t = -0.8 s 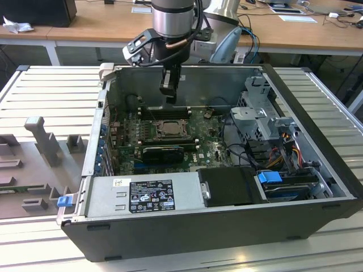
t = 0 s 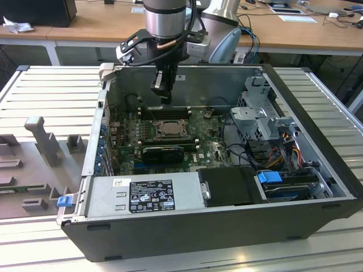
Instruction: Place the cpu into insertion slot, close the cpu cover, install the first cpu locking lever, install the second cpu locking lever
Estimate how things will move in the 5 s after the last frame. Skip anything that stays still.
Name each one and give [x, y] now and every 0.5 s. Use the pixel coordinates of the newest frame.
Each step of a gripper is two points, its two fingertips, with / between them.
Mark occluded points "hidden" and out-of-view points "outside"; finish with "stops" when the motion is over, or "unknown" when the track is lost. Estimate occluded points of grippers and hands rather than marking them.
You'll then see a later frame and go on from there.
gripper: [166, 104]/[166, 104] [166, 104]/[166, 104] [166, 105]/[166, 105] [166, 105]/[166, 105] [166, 106]/[167, 106] [167, 108]/[167, 107] [167, 109]/[167, 109] [167, 109]/[167, 109] stops

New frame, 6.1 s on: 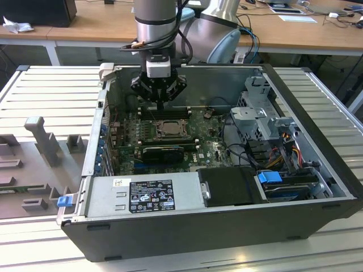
gripper: [161, 114]/[161, 114] [155, 114]/[155, 114] [152, 114]/[153, 114] [152, 114]/[153, 114] [152, 114]/[153, 114] [152, 114]/[153, 114] [152, 113]/[153, 113] [152, 112]/[152, 112] stops

